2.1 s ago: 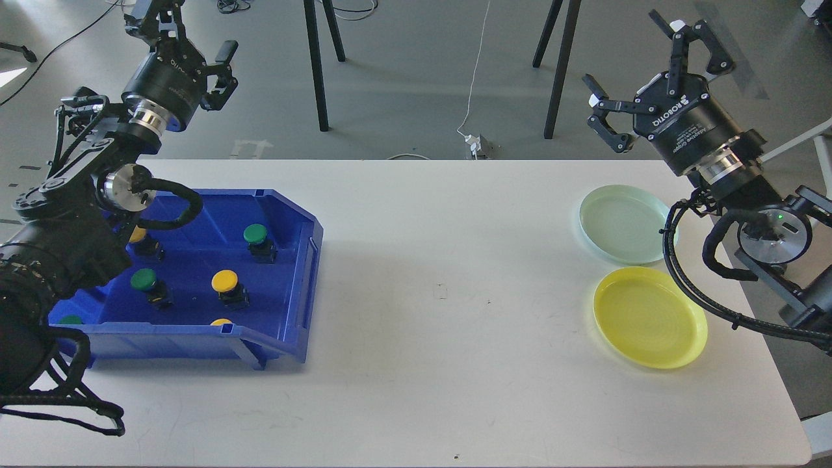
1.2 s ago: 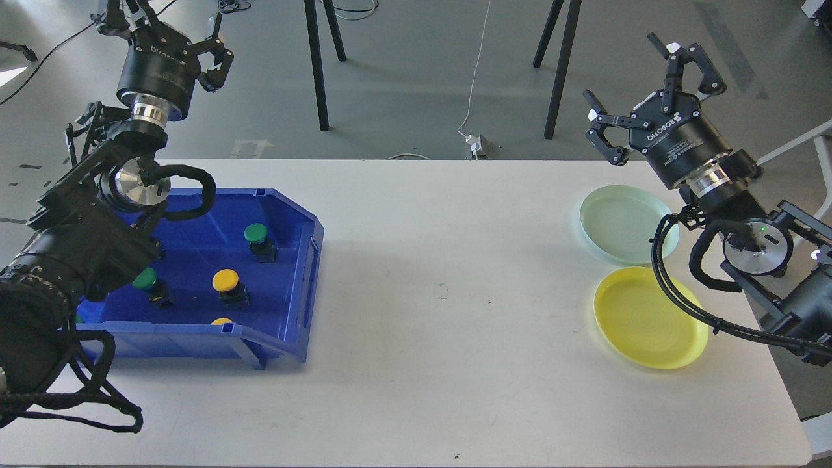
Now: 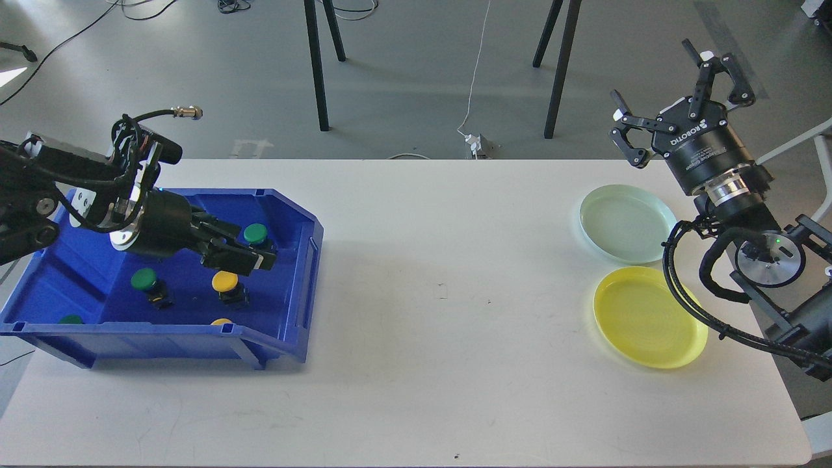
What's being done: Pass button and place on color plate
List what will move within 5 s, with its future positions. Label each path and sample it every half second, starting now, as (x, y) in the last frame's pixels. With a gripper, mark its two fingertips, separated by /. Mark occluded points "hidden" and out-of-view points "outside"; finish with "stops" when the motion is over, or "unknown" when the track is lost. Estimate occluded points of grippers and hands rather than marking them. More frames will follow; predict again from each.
yellow push button: (229, 289) (229, 289) (229, 289) (229, 289) (229, 289) (231, 289) (238, 289) (234, 286) (214, 264) (209, 207) (313, 129)
robot's left gripper: (268, 252)/(233, 228) (251, 273)/(216, 248) (244, 287)/(207, 264) (243, 289)/(206, 267) (241, 293)/(207, 274) (237, 291)/(216, 279) (245, 283)/(230, 274) (237, 279)/(234, 277) (211, 259)/(208, 257) (198, 197)/(194, 196) (313, 81)/(311, 84)
robot's right gripper: (684, 38)/(617, 85) (690, 51)/(624, 96) (690, 51)/(624, 96) (687, 57)/(622, 102) (689, 57)/(623, 102) (689, 64)/(624, 108) (693, 69)/(628, 113) (696, 71)/(631, 115) (696, 74)/(631, 117) (706, 79)/(641, 121) (679, 83)/(619, 131)

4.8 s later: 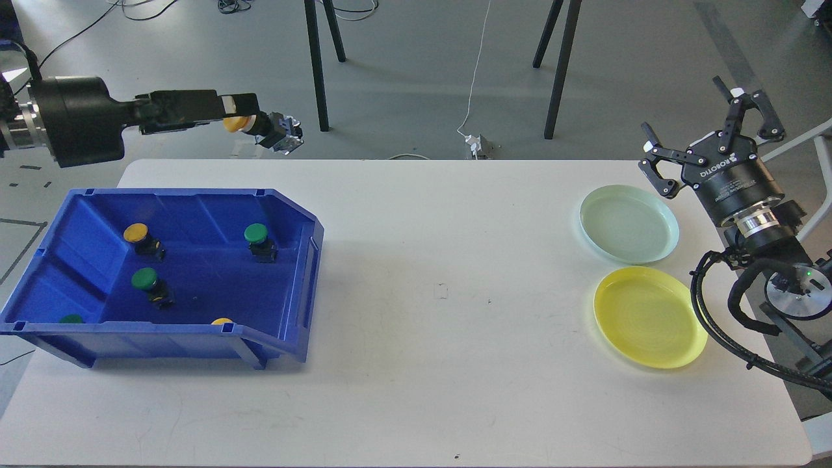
yellow push button: (265, 129) (421, 129) (446, 143) (446, 143) (446, 144) (446, 146) (446, 146) (489, 139) (622, 175) (656, 272) (653, 302)
robot's left gripper: (257, 97)/(255, 99) (403, 113)/(401, 116) (428, 129)/(426, 132) (428, 128)/(426, 132) (428, 129)/(426, 133) (428, 130)/(426, 134) (431, 121)/(419, 141) (430, 117)/(414, 144) (418, 104)/(404, 138) stops
robot's right gripper: (711, 76)/(645, 120) (601, 105)/(553, 159) (499, 118)/(462, 175) (477, 117)/(440, 172) (463, 120)/(436, 160) (448, 128)/(437, 146) (443, 134)/(441, 138) (462, 125)/(460, 128) (654, 159)/(653, 160) (673, 262)/(673, 263) (658, 286)/(670, 299)

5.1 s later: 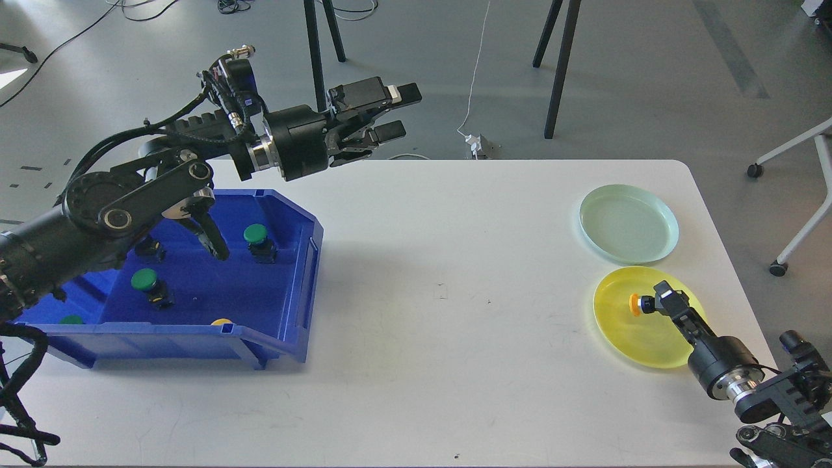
yellow push button: (653, 304) (650, 331) (647, 341) stops
robot's left gripper: (413, 100)/(399, 135) (413, 100)/(399, 135) (378, 76)/(366, 117) (192, 60)/(164, 83) (182, 233)/(141, 201) (170, 277)/(129, 252) (172, 278)/(129, 257) (167, 283)/(123, 263) (165, 292)/(123, 273) (163, 290)/(130, 276) (153, 286)/(145, 282)
robot's right gripper: (657, 284)/(670, 300) (659, 274)/(680, 300) (719, 111)/(702, 154) outside/(677, 25) (726, 19)/(661, 69) (725, 27)/(660, 76) (721, 43)/(659, 91) (723, 43)/(660, 91) (722, 48)/(660, 95) (720, 52)/(659, 99) (720, 56)/(659, 102)

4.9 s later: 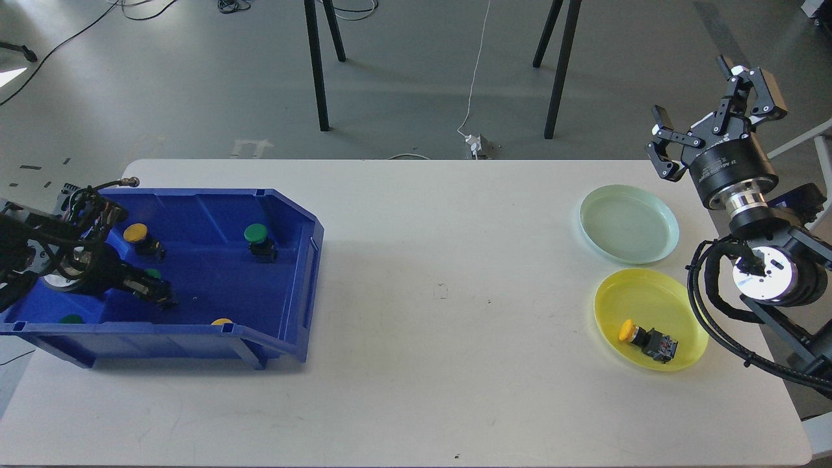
green push button: (159, 289) (170, 256) (194, 170) (385, 132) (403, 144) (415, 167) (416, 168) (415, 167) (415, 167) (414, 169) (421, 170)
robot's left gripper: (154, 286)/(143, 282) (151, 253)/(143, 249) (182, 162)/(175, 162) (362, 128)/(360, 133) (384, 142)/(381, 148) (395, 164)/(392, 169) stops
robot's right gripper: (719, 56)/(659, 102) (720, 57)/(659, 104) (705, 63)/(644, 109) (599, 106)/(561, 157) (525, 122)/(480, 177) (482, 140)/(444, 197) (479, 149)/(444, 203) (448, 148)/(416, 202) (432, 150)/(402, 203) (424, 152)/(406, 183) (408, 163)/(407, 164)

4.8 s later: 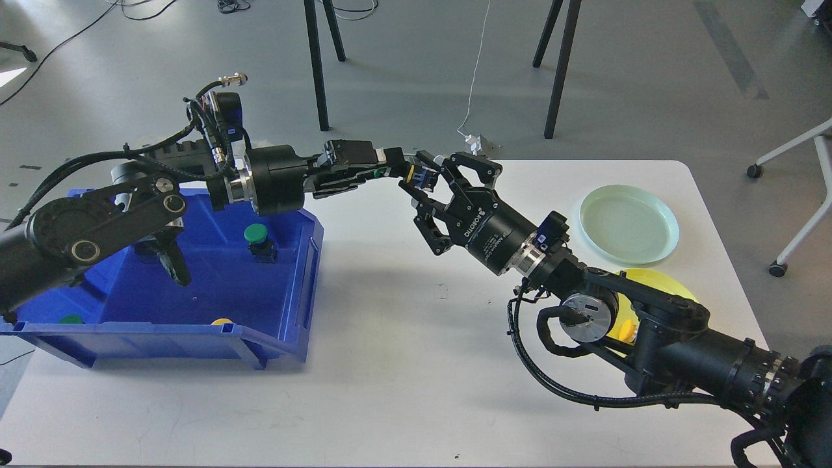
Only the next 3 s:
green push button: (412, 170) (435, 170) (466, 170) (607, 182) (661, 213) (648, 228) (642, 237)
robot's left gripper: (395, 165)/(390, 170) (400, 154)/(384, 175) (394, 144)/(378, 170) (393, 143)/(376, 169) (394, 142)/(378, 169) (394, 142)/(378, 169) (370, 101)/(363, 142)
robot's right gripper: (413, 158)/(404, 174) (407, 162)/(407, 162) (466, 164)/(466, 164) (648, 171)/(648, 172) (658, 203)/(669, 208) (657, 201)/(682, 213) (650, 89)/(662, 119)

